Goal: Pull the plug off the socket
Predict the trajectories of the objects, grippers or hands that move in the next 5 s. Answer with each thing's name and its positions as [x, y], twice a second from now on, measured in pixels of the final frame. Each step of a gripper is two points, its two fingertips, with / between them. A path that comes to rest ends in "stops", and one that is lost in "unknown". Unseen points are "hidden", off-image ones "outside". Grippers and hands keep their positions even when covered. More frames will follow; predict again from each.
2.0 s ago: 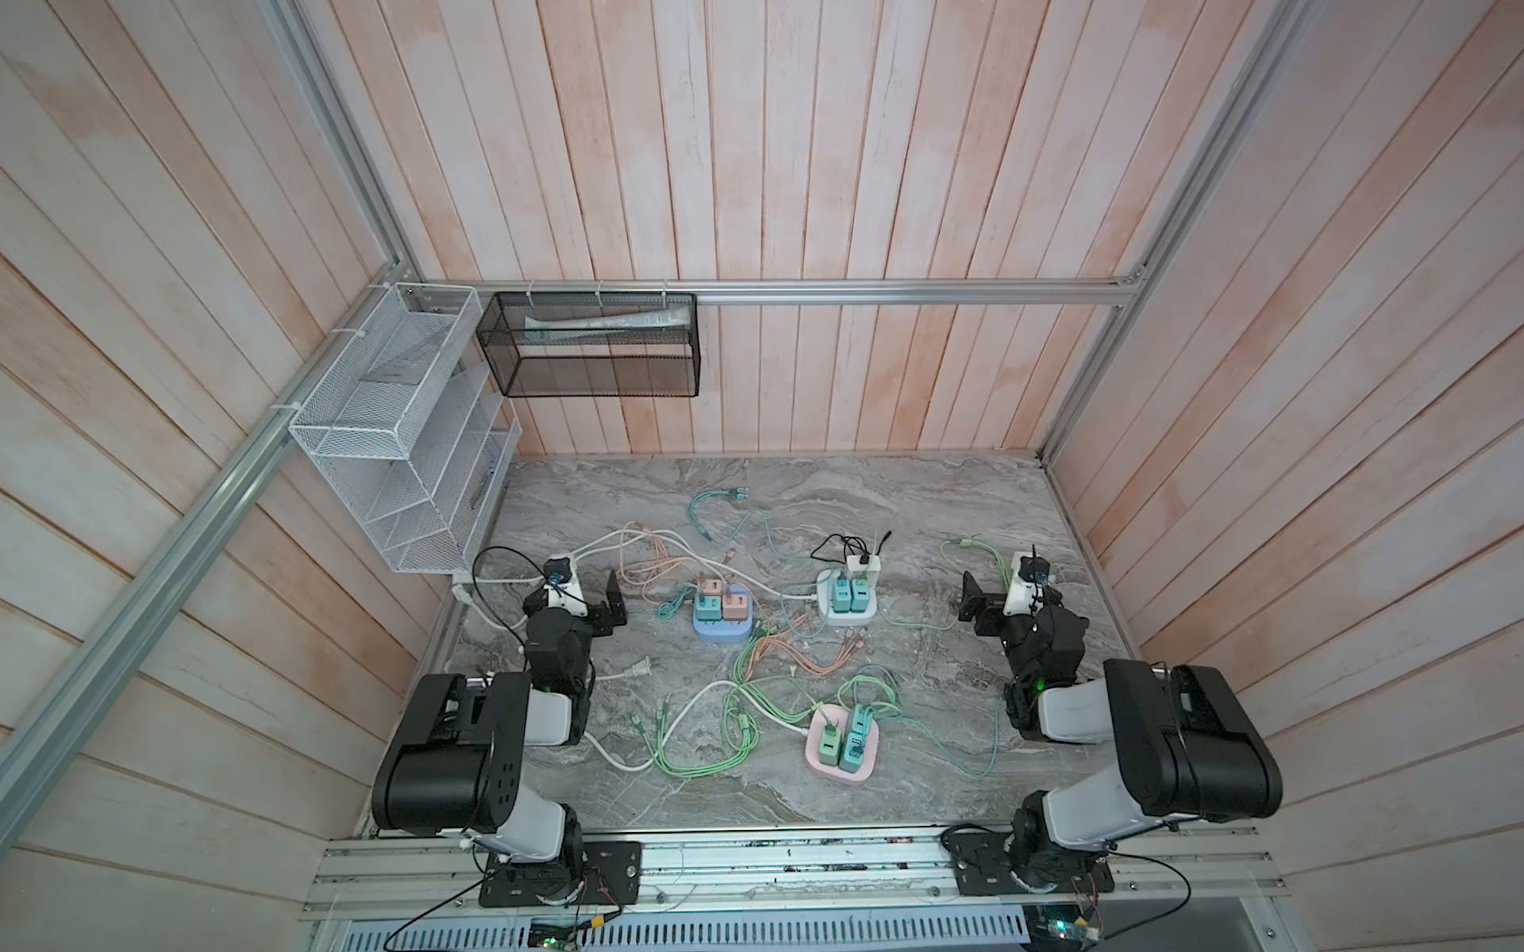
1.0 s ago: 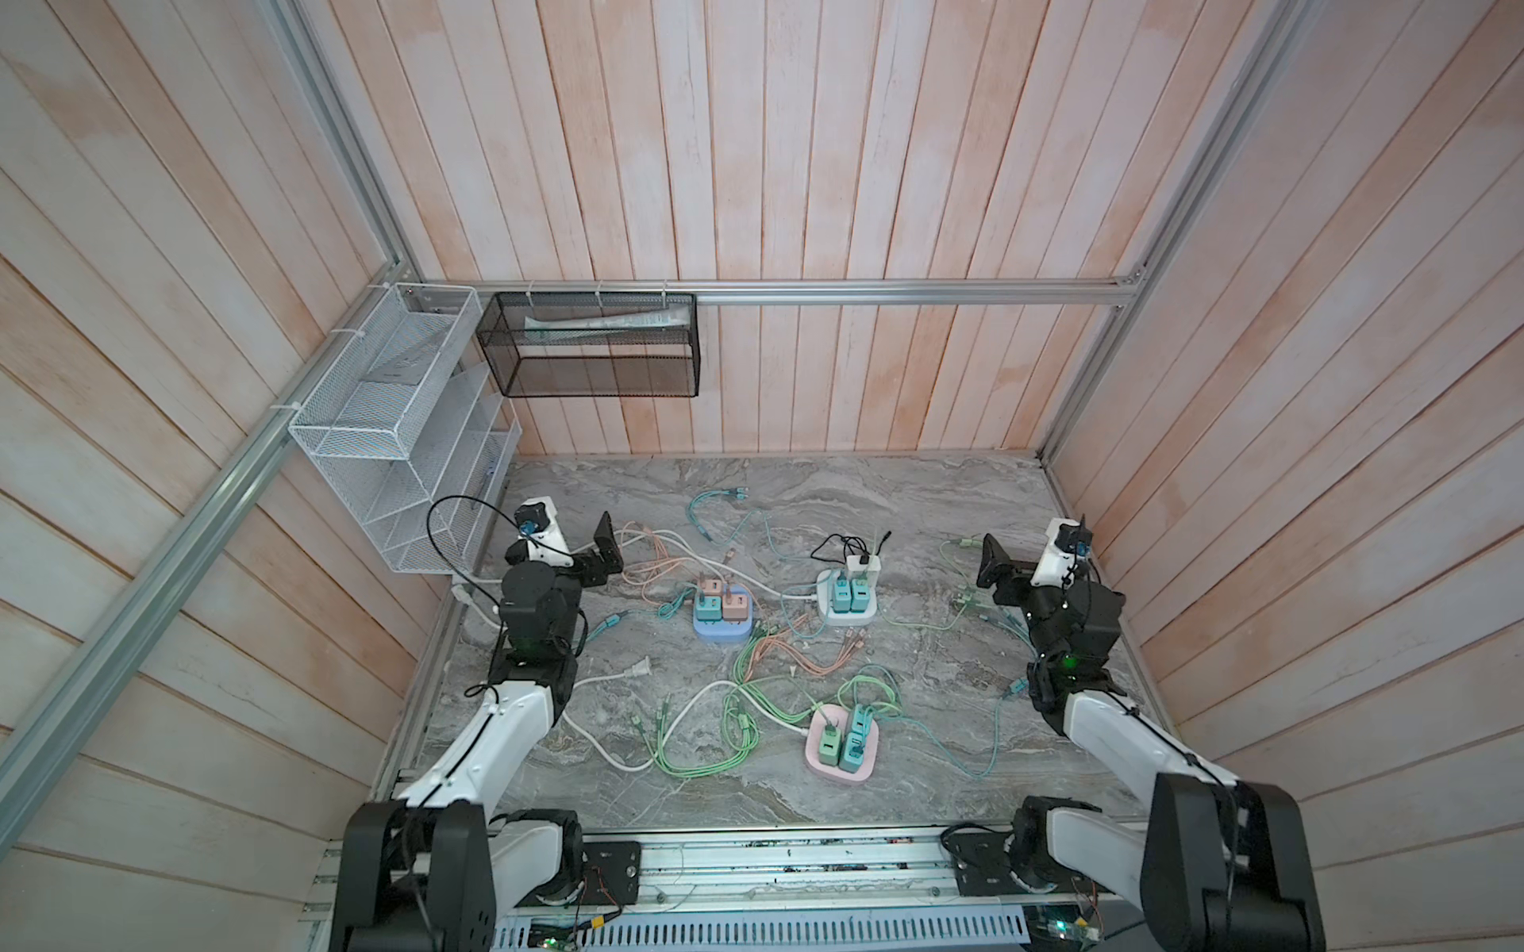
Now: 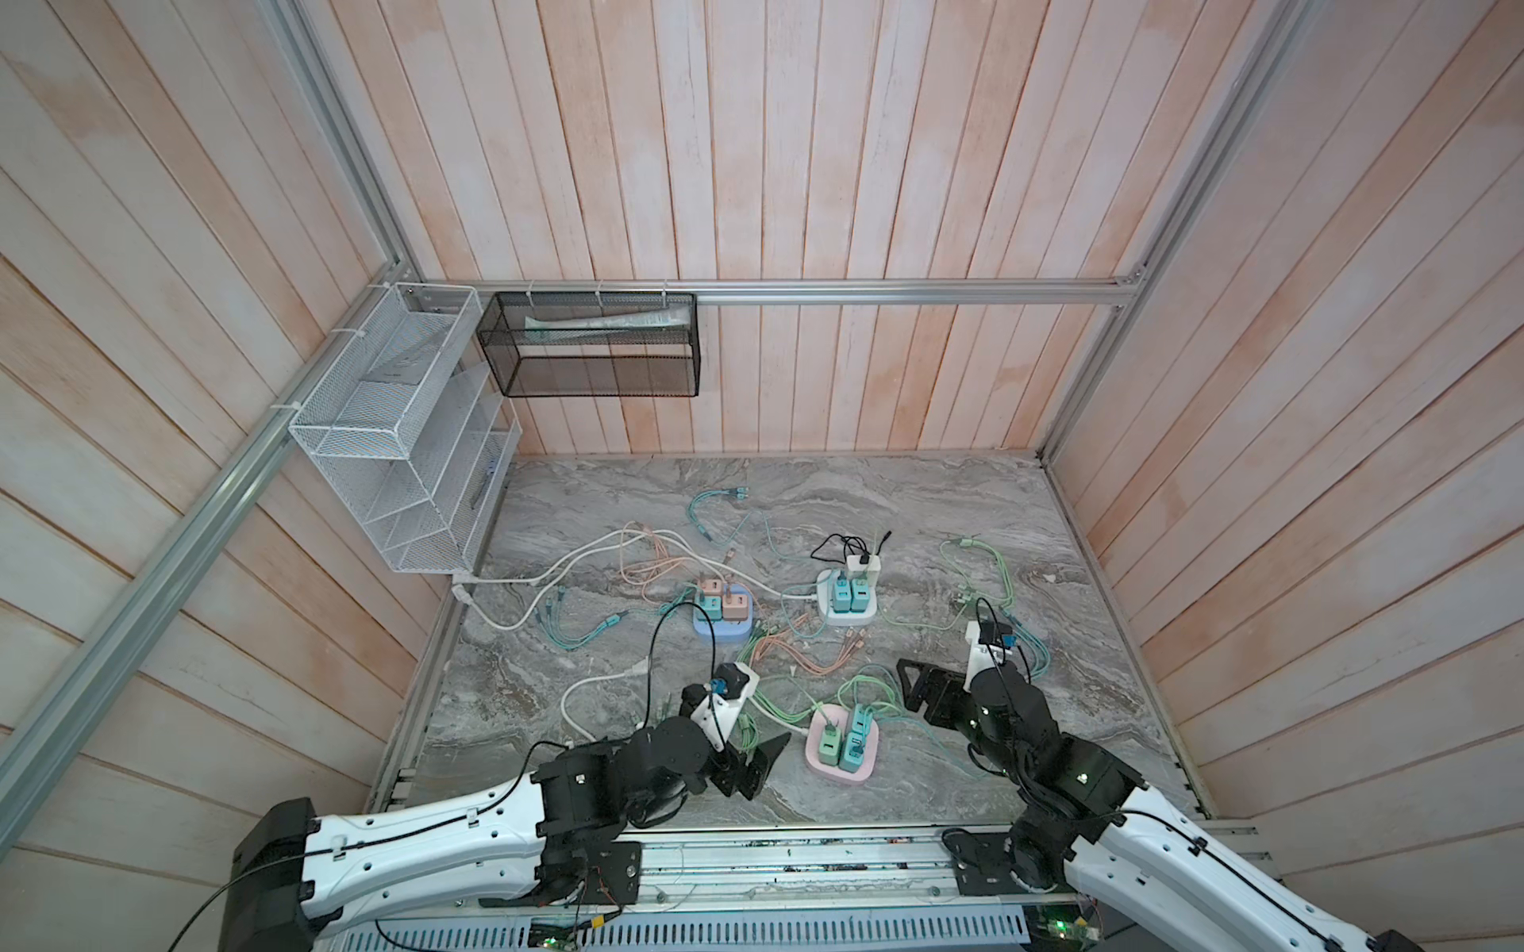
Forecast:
pink power strip: [841, 743] [841, 743] [841, 743] [847, 735] [848, 688] [852, 661] [853, 661] [853, 665] [854, 670] stops
teal plug: [853, 750] [853, 750] [853, 750] [856, 740] [863, 688] [868, 661] [869, 659] [871, 663] [873, 669] stops
teal plug: [860, 724] [860, 724] [860, 724] hidden hidden hidden [864, 638] [866, 642] [867, 646] stops
left gripper: [788, 735]/[753, 695] [821, 789]/[800, 737] [850, 787]/[832, 739] [868, 761]/[847, 720] [875, 697]/[850, 667] [888, 676]/[856, 648] [881, 683]/[852, 653] [875, 689]/[848, 658] stops
right gripper: [898, 659]/[936, 664] [897, 656]/[935, 656] [898, 646]/[935, 646] [906, 637]/[940, 637] [920, 629]/[953, 629] [916, 648]/[949, 644] [907, 664]/[938, 657] [895, 666]/[926, 659] [892, 668]/[920, 658] [890, 668]/[915, 655] [886, 664]/[907, 648]

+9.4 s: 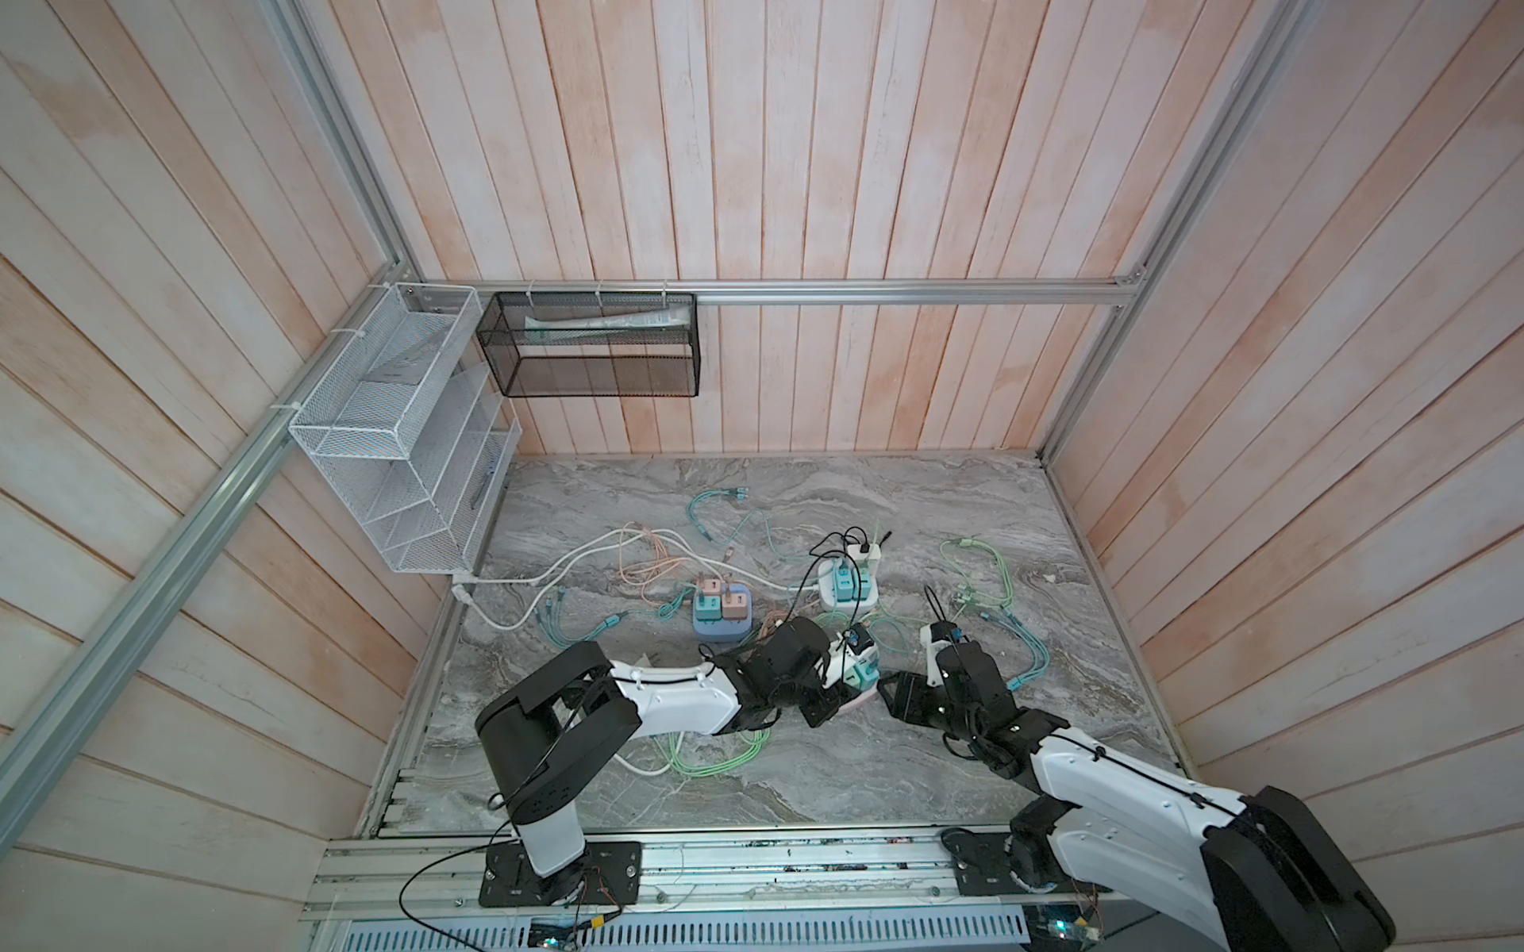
green plug: hidden hidden hidden hidden hidden [815, 685] [795, 681] [783, 669] [799, 694] [803, 706] [803, 707]
left gripper: [845, 693]/[833, 671] [860, 700]/[845, 678] [860, 696]/[845, 677] [859, 693]/[844, 676] [853, 694]/[836, 676] [832, 699]/[816, 677] [814, 693]/[798, 671] [803, 678]/[786, 659] [801, 673]/[779, 651] [816, 663]/[793, 642] [829, 663]/[812, 644]

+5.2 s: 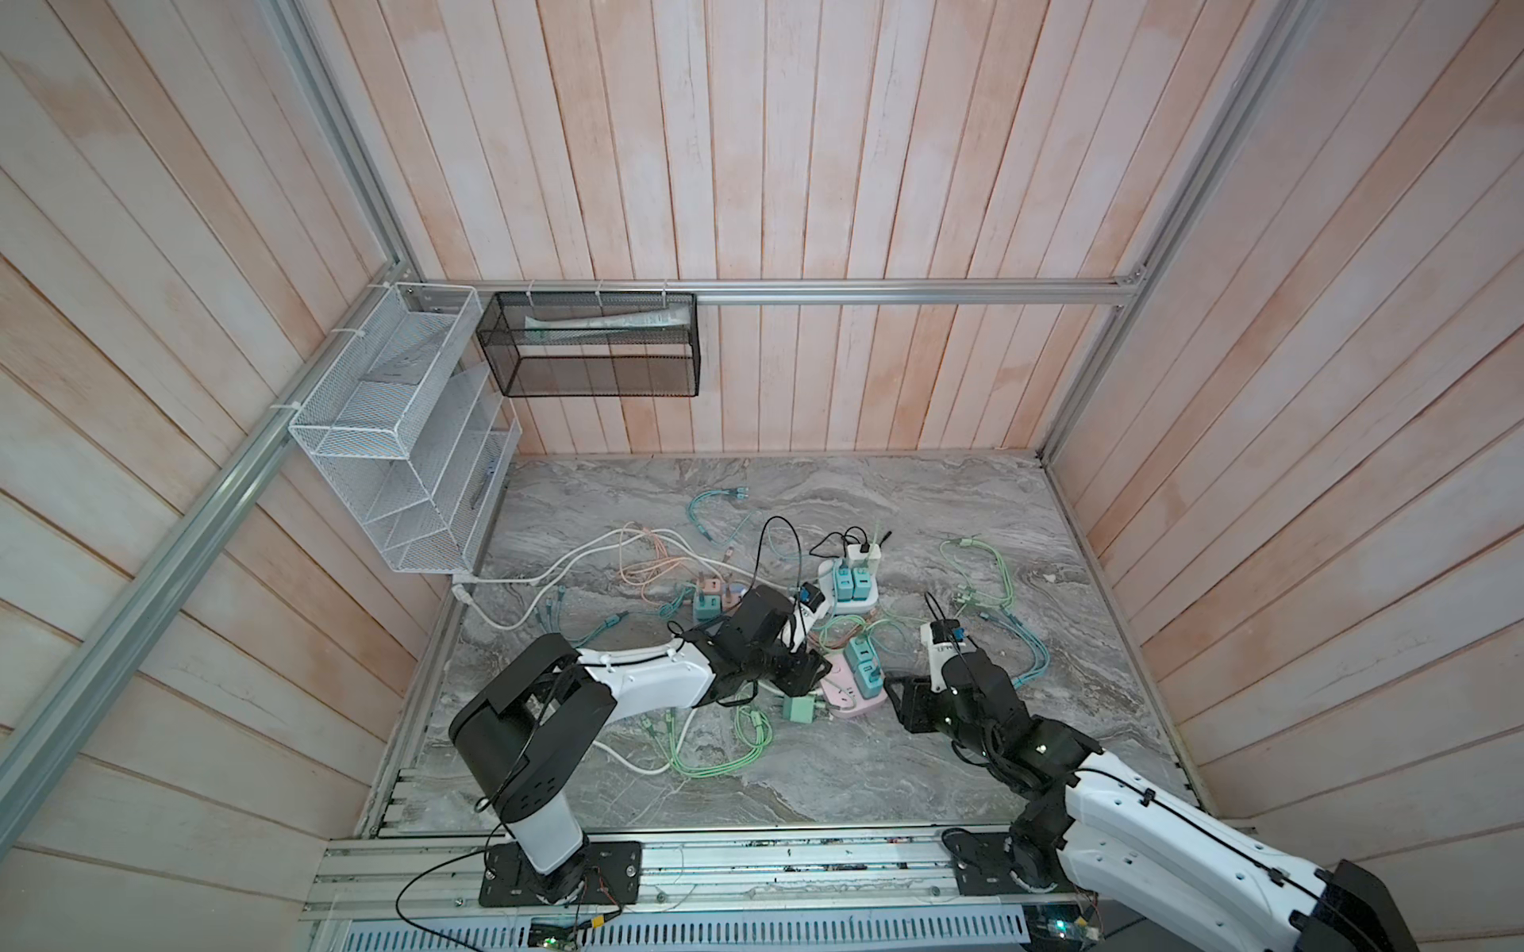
teal plug: [869, 678] [870, 677] [871, 675] [872, 673] [874, 669] [876, 665] [875, 660] [874, 654] stops
left gripper: [831, 666]/[817, 647] [832, 670]/[819, 651] [833, 673]/[822, 654] [834, 676]/[824, 657] [837, 675]/[827, 656] [840, 674]/[830, 655] [844, 667]/[834, 648] [848, 658]/[837, 641] stops

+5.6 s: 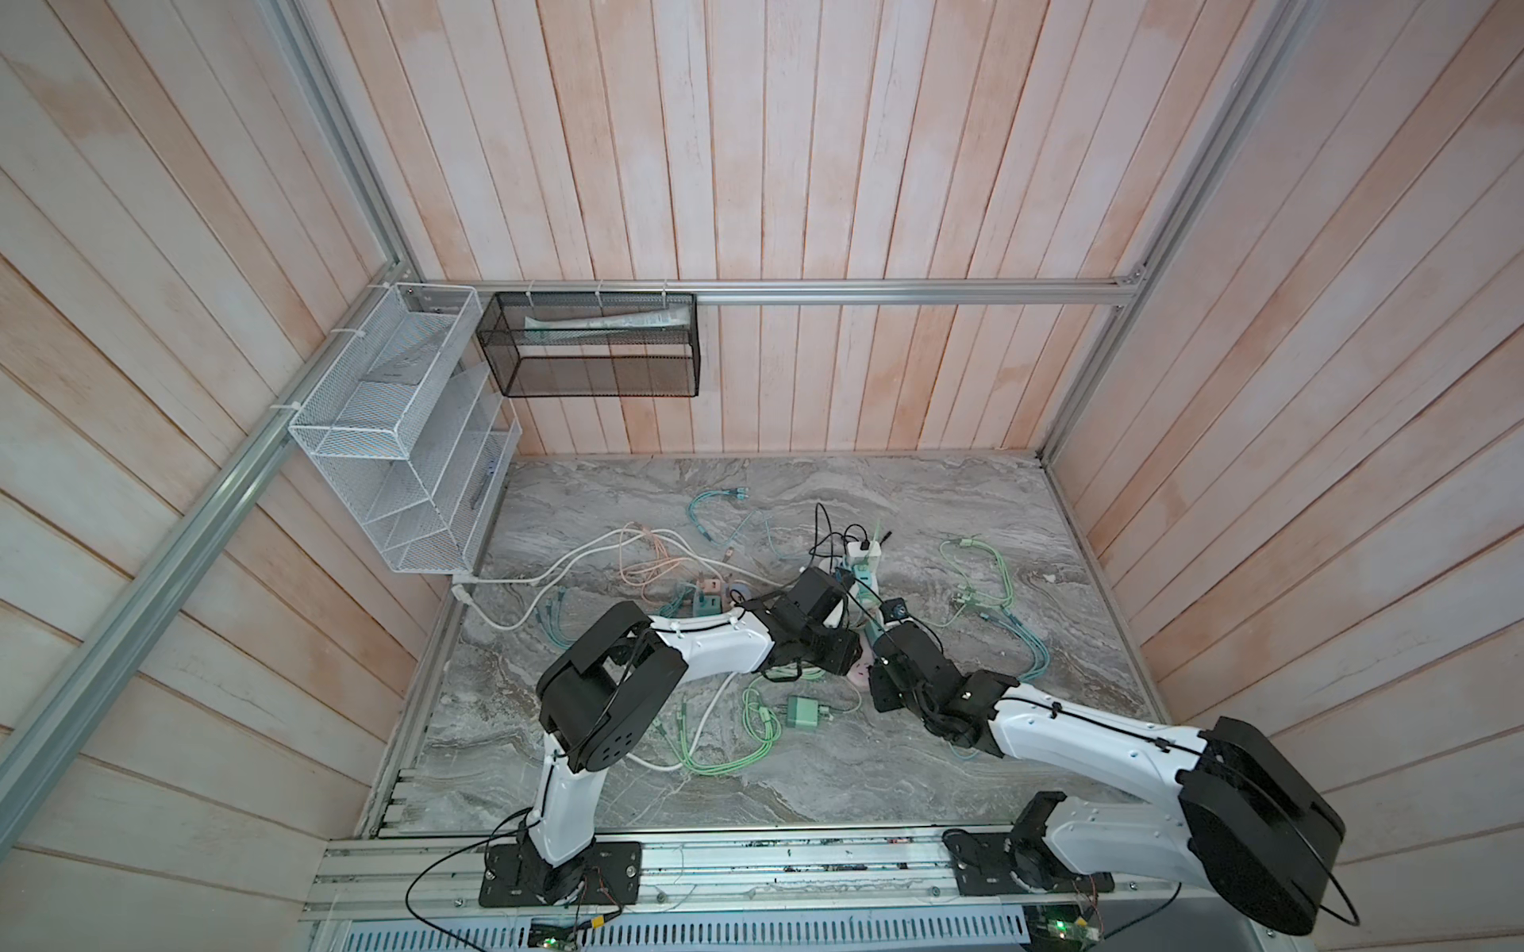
teal plug: [881, 643] [879, 643] hidden [895, 645] [931, 652] [938, 666] [935, 681] [939, 681] [941, 681] hidden hidden
right gripper: [869, 662]/[895, 650] [864, 654]/[888, 645] [867, 650]/[888, 640] [884, 652]/[907, 645] [914, 659]/[941, 652] [928, 665]/[956, 656] [943, 659]/[973, 651] [958, 640]/[988, 633] [934, 633]/[965, 628] [878, 639]/[909, 633] [865, 640]/[896, 632]

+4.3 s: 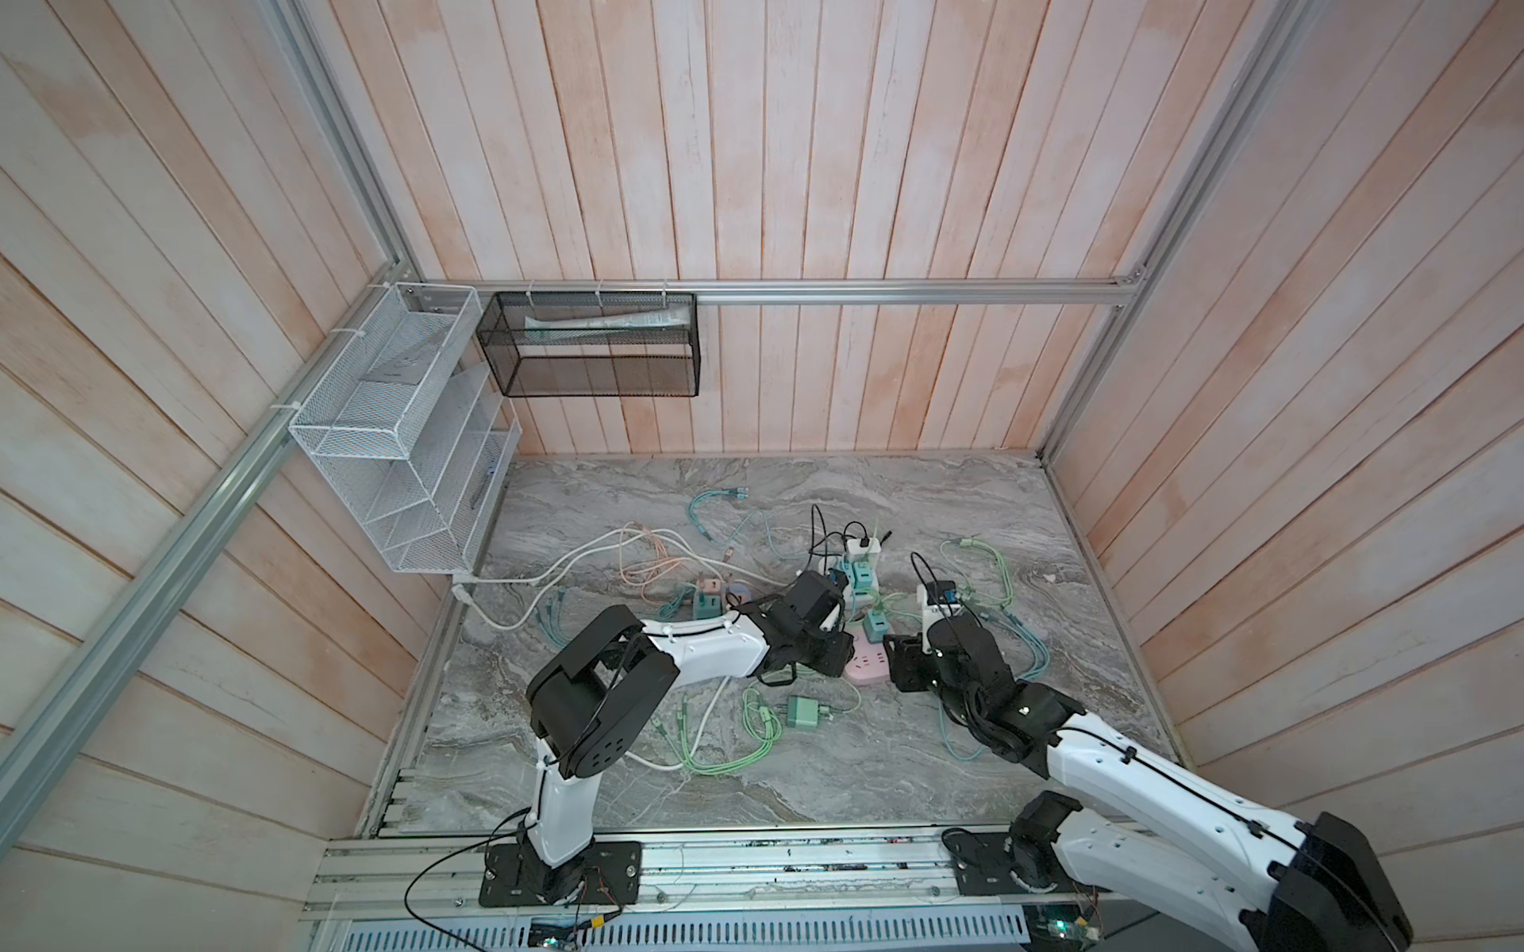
right gripper: [883, 638]/[914, 633] [867, 640]/[898, 633] [863, 638]/[892, 629] [862, 635]/[890, 626] [862, 630]/[888, 621] [862, 627]/[886, 619] [862, 626]/[886, 619] [862, 628]/[886, 621] [857, 633]/[879, 623] [861, 631]/[882, 621] [877, 628]/[900, 620]

